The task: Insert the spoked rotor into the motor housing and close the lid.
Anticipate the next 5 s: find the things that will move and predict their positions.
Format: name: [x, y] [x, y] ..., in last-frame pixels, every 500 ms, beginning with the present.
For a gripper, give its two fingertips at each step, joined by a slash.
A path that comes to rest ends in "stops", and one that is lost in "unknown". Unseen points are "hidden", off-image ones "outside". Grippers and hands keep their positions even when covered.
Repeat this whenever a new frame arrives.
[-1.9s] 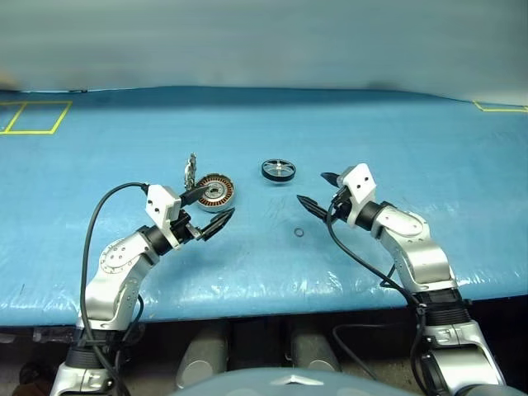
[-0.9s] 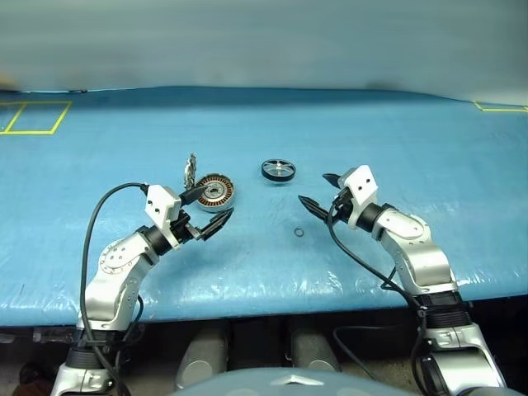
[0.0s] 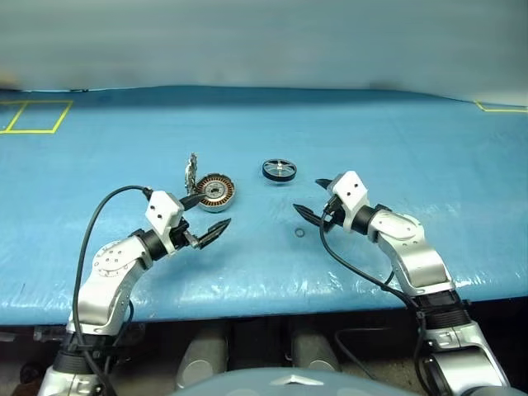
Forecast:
round motor housing with copper coils: [214, 192] [214, 192] [214, 192] [212, 193] [211, 193] [211, 193] [210, 196] [217, 198] [238, 199] [254, 204] [252, 216]
round silver housing lid: [191, 172] hidden [188, 172] hidden hidden hidden hidden hidden hidden [237, 173] [240, 183]
left gripper: [206, 195]/[231, 219] [232, 178]/[239, 211] [220, 178]/[216, 205] [208, 189]/[191, 218] [205, 190]/[186, 218] [206, 190]/[190, 216] [205, 194]/[194, 214] [213, 196]/[207, 214] [235, 195]/[234, 214] [251, 199]/[254, 218] [247, 209]/[252, 229]
right gripper: [315, 181]/[293, 204] [308, 183]/[287, 208] [302, 181]/[280, 207] [297, 179]/[279, 208] [294, 180]/[276, 211] [293, 181]/[276, 212] [295, 180]/[277, 210] [299, 179]/[280, 208] [307, 180]/[286, 208] [315, 179]/[292, 206] [317, 178]/[293, 205]

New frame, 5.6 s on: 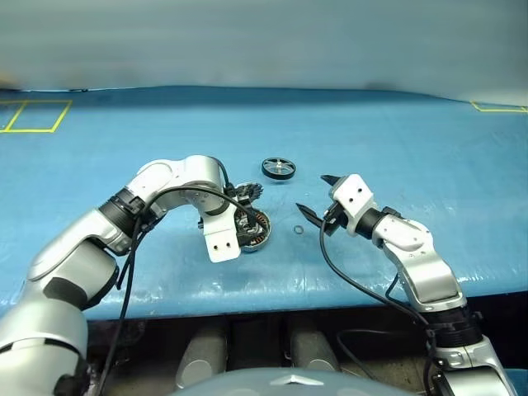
small metal washer: [299, 229] [299, 229] [299, 229] [299, 229] [299, 231] [300, 231] [301, 231] [275, 220] [253, 223] [248, 226] [247, 227]
left gripper: [243, 221]/[249, 243] [235, 221]/[210, 259] [210, 198]/[227, 232] [186, 191]/[212, 211] [204, 192]/[230, 215] [207, 198]/[231, 221] [211, 203]/[233, 229] [219, 206]/[239, 237] [217, 209]/[238, 239] [214, 212]/[235, 242] [213, 213]/[233, 243]
right gripper: [320, 177]/[295, 203] [316, 184]/[292, 209] [315, 201]/[292, 225] [319, 206]/[295, 228] [314, 214]/[291, 235] [306, 221]/[296, 231] [304, 225]/[298, 230] [277, 215]/[272, 223] [255, 218]/[251, 227] [250, 222]/[246, 230] [249, 221]/[244, 230]

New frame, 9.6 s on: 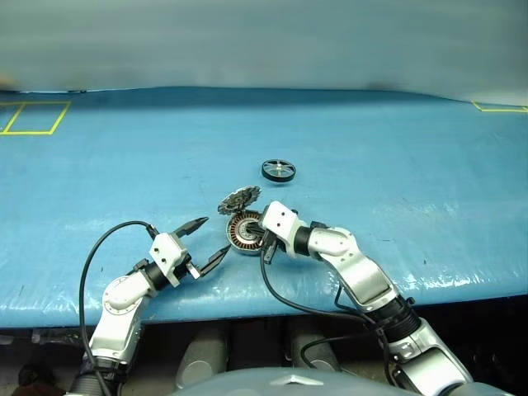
spoked rotor with black rim: [280, 171] [280, 171] [280, 171] [280, 171] [279, 171] [276, 174] [287, 172] [296, 178] [268, 209] [255, 224] [254, 224]
left gripper: [209, 217]/[231, 244] [209, 218]/[232, 245] [209, 218]/[233, 246] [213, 216]/[235, 244] [214, 218]/[235, 246] [211, 221]/[233, 248] [210, 219]/[232, 246] [213, 221]/[235, 247] [218, 224]/[238, 251] stops
right gripper: [248, 225]/[246, 229] [258, 218]/[257, 221] [286, 195]/[283, 198] [303, 166]/[293, 175] [293, 161]/[282, 169] [284, 172]/[279, 176] [294, 173]/[291, 176] [305, 184]/[302, 186] [279, 213]/[277, 217] [266, 227]/[264, 231] [264, 226]/[262, 230]

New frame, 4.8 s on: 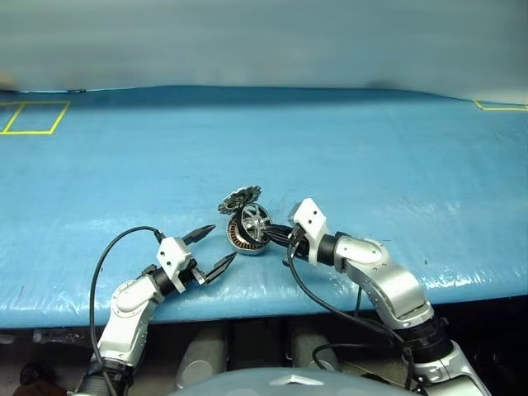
round silver housing lid: [239, 200] [241, 200] [240, 200] [239, 200] [239, 200] [239, 200] [240, 201] [244, 210] [251, 229] stops
left gripper: [216, 225]/[237, 252] [214, 226]/[235, 252] [214, 227]/[235, 252] [211, 227]/[232, 252] [195, 214]/[220, 233] [191, 186]/[200, 192] [214, 152]/[217, 155] [257, 197]/[258, 200] [255, 229]/[255, 232] [246, 228]/[246, 231] [214, 212]/[215, 215]
right gripper: [264, 226]/[262, 230] [264, 226]/[262, 230] [260, 221]/[253, 233] [250, 219]/[248, 226] [267, 210]/[266, 213] [289, 216]/[288, 219] [283, 226]/[282, 229] [286, 222]/[284, 224] [288, 219]/[287, 221] [274, 201]/[269, 206] [260, 205]/[245, 222]

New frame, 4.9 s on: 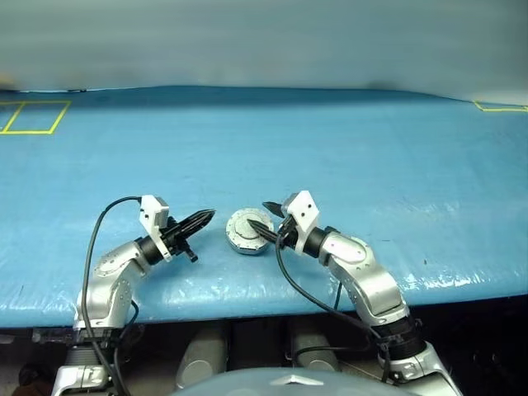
round motor housing with copper coils: [249, 232] [249, 232] [248, 231] [247, 231] [246, 231] [245, 231] [244, 231] [243, 229] [242, 228] stops
round silver housing lid: [249, 229] [249, 229] [248, 229] [247, 229] [246, 229] [245, 229] [244, 228] [243, 225] [242, 224] stops
left gripper: [214, 210]/[214, 213] [214, 223]/[216, 225] [214, 225]/[216, 227] [213, 227]/[215, 229] stops
right gripper: [262, 203]/[247, 219] [251, 213]/[236, 233] [250, 212]/[235, 232] [250, 212]/[233, 232] [249, 211]/[232, 232] [248, 212]/[231, 233] [247, 212]/[229, 233] [247, 209]/[229, 229] [247, 207]/[229, 226] stops

